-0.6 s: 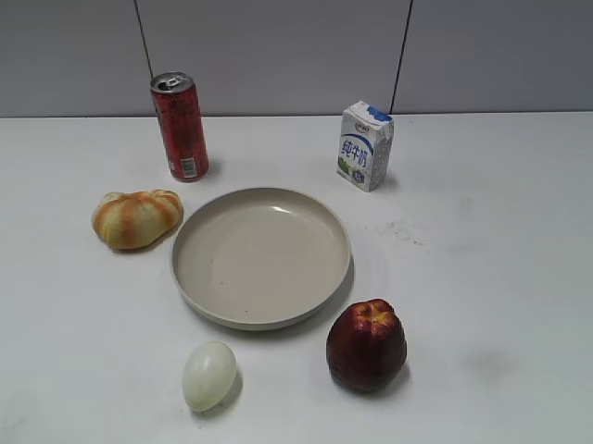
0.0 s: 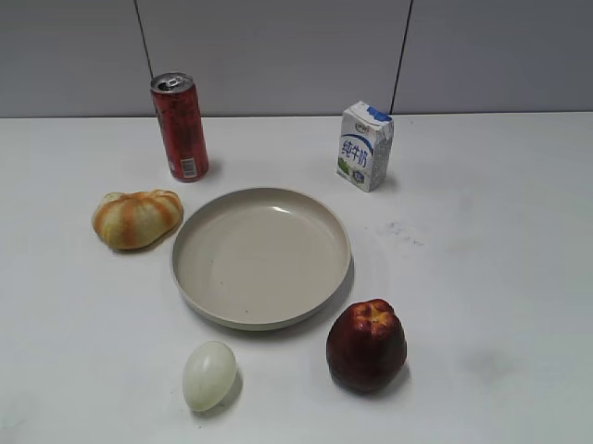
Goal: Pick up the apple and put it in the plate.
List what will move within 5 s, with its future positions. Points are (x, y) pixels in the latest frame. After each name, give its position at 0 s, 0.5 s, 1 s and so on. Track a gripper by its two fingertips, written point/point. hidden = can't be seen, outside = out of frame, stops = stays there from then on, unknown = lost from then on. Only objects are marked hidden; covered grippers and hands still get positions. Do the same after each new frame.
dark red apple: (366, 345) (366, 345) (366, 345) (367, 345) (362, 329) (334, 269) (277, 227) (275, 235) (274, 243) stops
robot's right gripper: outside outside (456, 299)/(511, 266) (362, 321)/(415, 289) (353, 330)/(399, 303) (306, 219)/(356, 196) (267, 223)/(310, 203) (262, 213)/(310, 189) (363, 107)/(425, 90) outside outside

